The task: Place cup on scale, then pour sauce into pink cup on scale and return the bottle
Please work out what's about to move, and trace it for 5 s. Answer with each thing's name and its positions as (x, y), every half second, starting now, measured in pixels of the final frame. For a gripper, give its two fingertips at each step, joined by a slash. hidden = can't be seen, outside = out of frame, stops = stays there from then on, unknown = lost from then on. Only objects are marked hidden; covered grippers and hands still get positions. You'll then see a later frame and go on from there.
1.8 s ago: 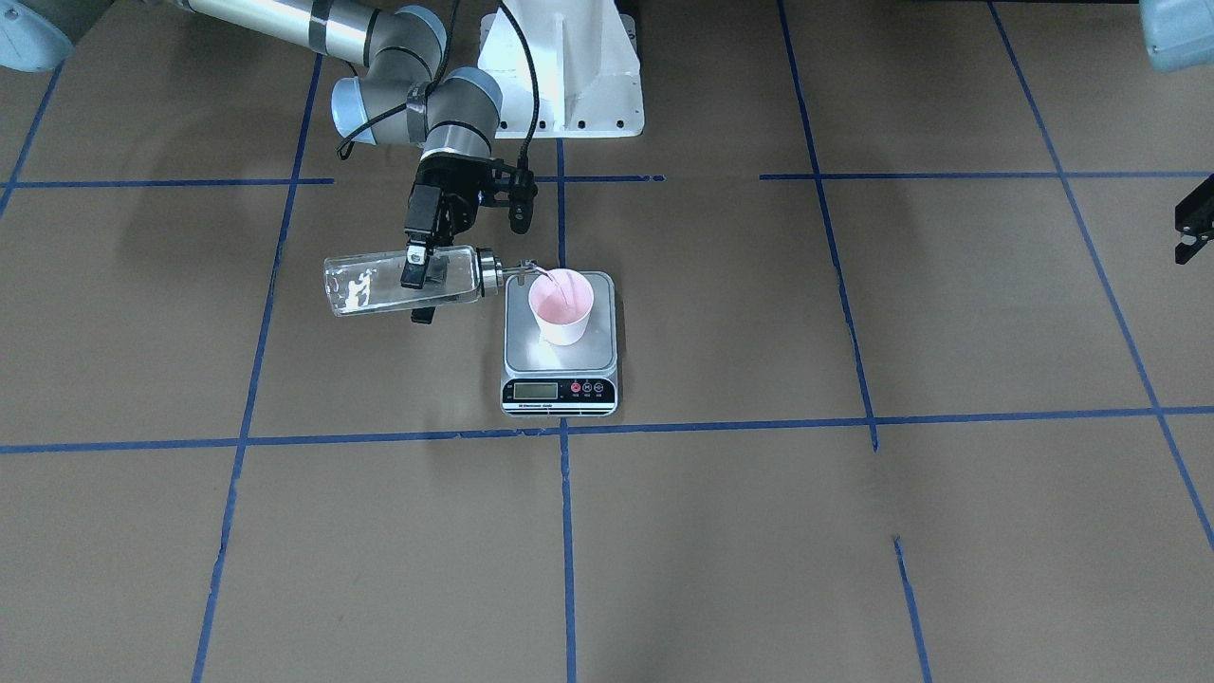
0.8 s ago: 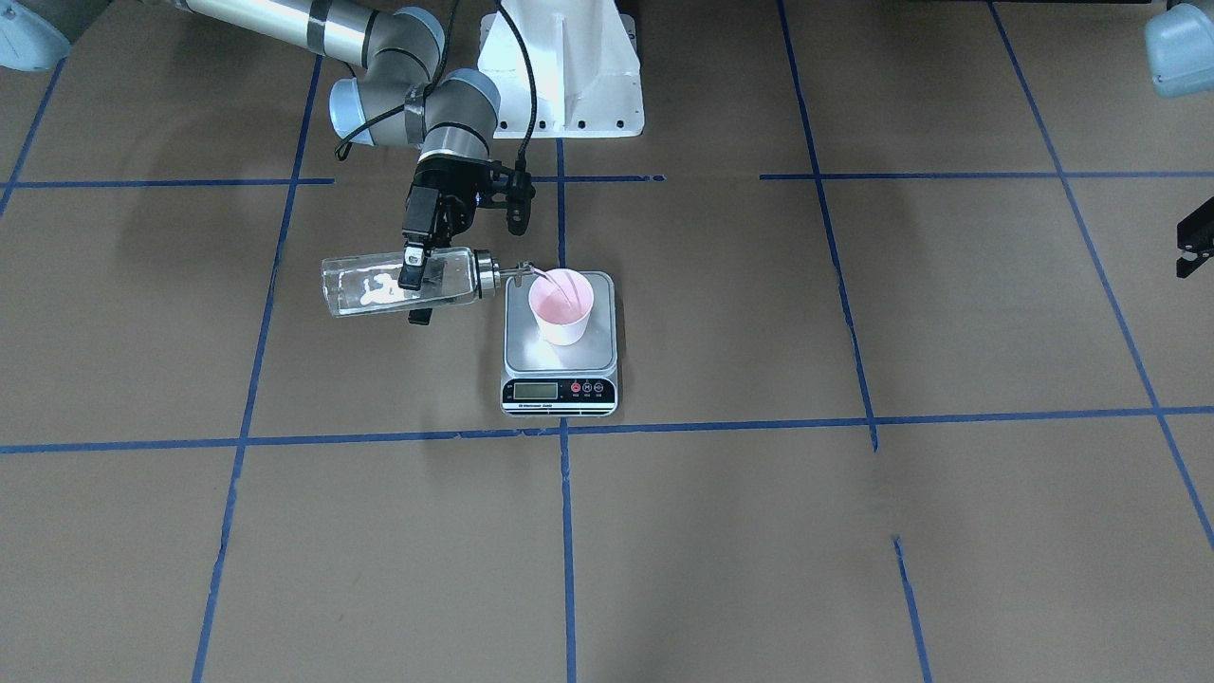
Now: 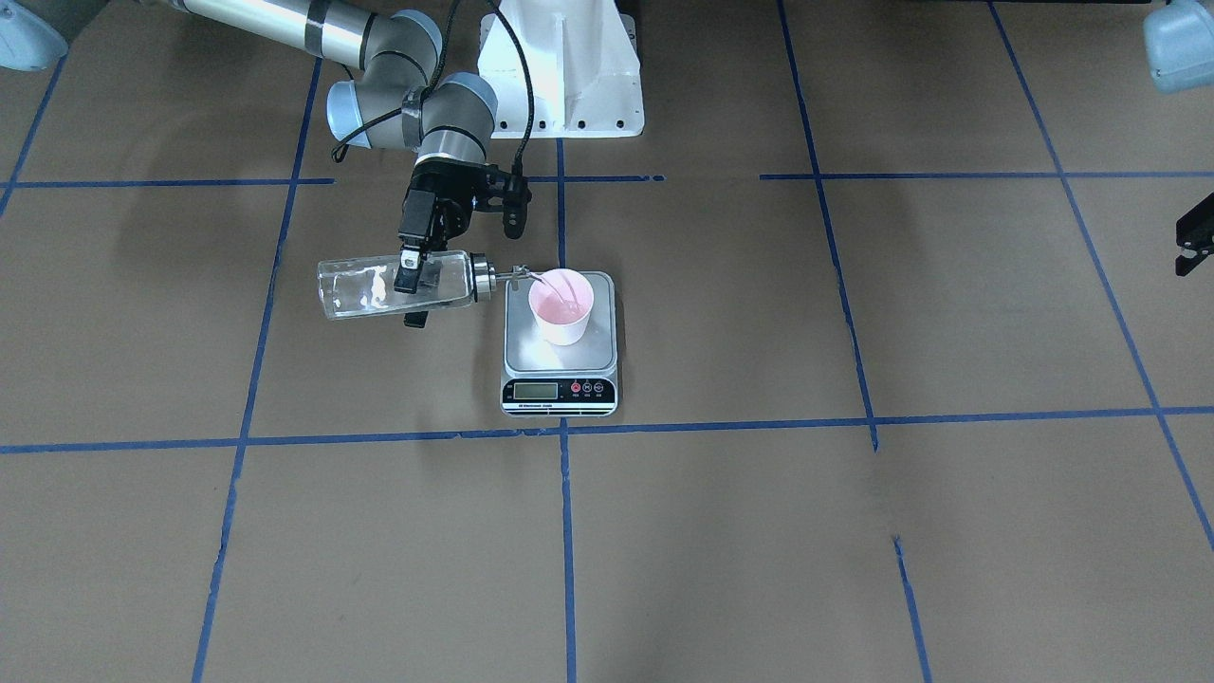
clear glass bottle with metal spout: (406, 283) (407, 283) (409, 283) (411, 283) (413, 285) (415, 286) (415, 288) (376, 291) (330, 294) (287, 299) (254, 310)
robot's left gripper: outside/(1190, 266) outside/(1190, 266) outside/(1190, 266) outside/(1190, 266) outside/(1190, 266) outside/(1190, 264) outside/(1191, 262) outside/(1185, 256) outside/(1212, 263) outside outside
robot's right gripper: (415, 321)/(408, 290) (416, 321)/(409, 289) (419, 320)/(410, 289) (422, 320)/(410, 289) (427, 320)/(412, 289) (437, 319)/(410, 291) (444, 317)/(399, 297) (412, 316)/(356, 305) (379, 327)/(314, 323) (318, 328)/(250, 329) (279, 338)/(215, 338)

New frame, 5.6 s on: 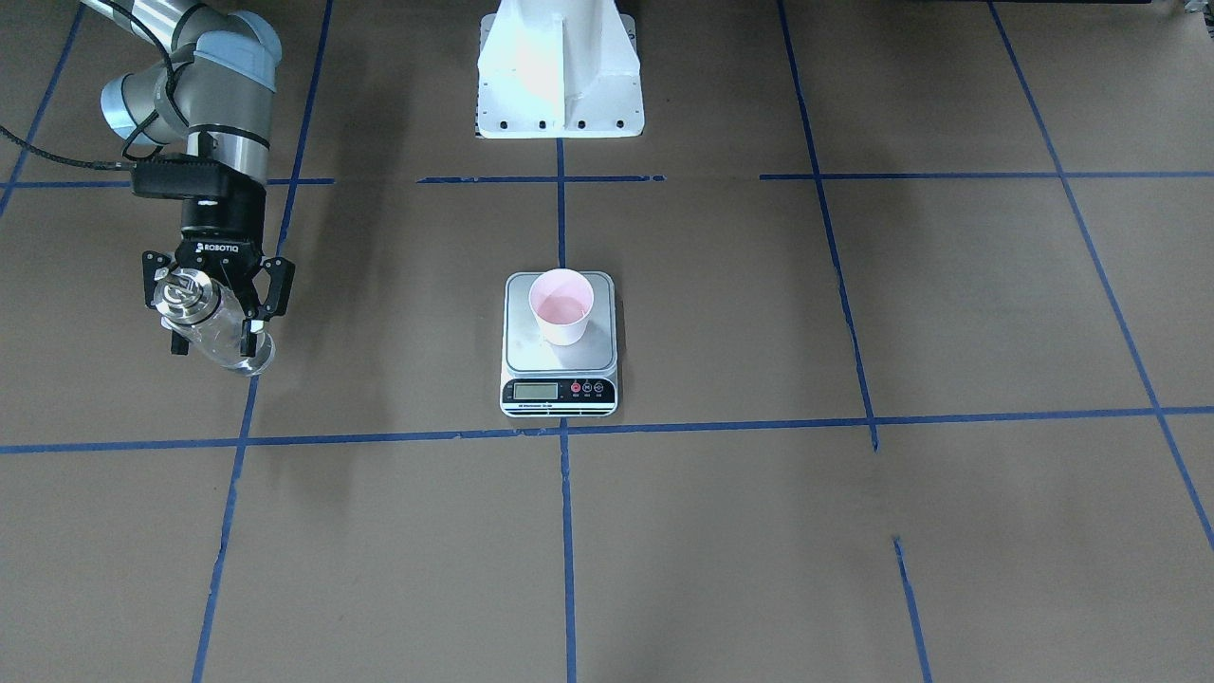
clear glass bottle with metal spout: (214, 323) (212, 341) (212, 350) (214, 351) (219, 352) (224, 354) stops
robot's right gripper: (247, 356)/(187, 355) (239, 378)/(182, 376) (240, 383)/(184, 381) (243, 383)/(187, 381) (244, 384)/(188, 382) (247, 383)/(191, 381) (257, 375)/(178, 373) (261, 371)/(181, 369) (271, 339)/(192, 339) (258, 306)/(179, 307) (227, 245)/(144, 249)

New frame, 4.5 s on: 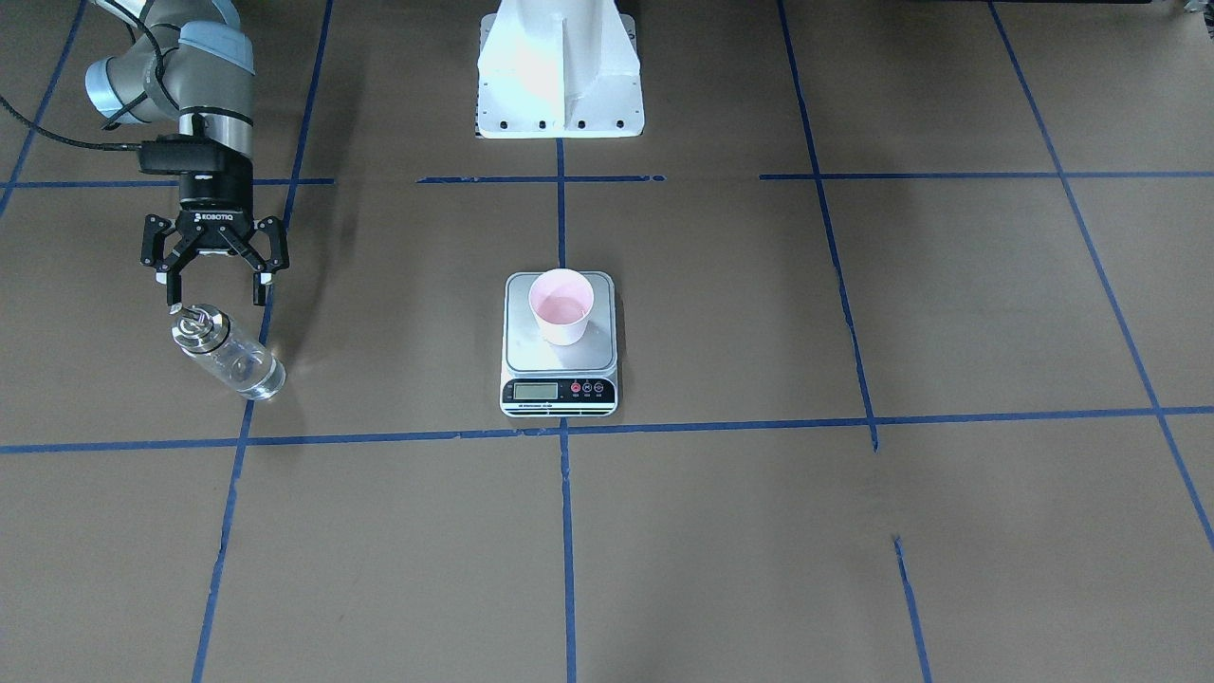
robot's right gripper: (258, 308)/(180, 308) (228, 247)/(145, 251) (202, 189)/(112, 196) (99, 184)/outside outside outside outside outside outside outside outside

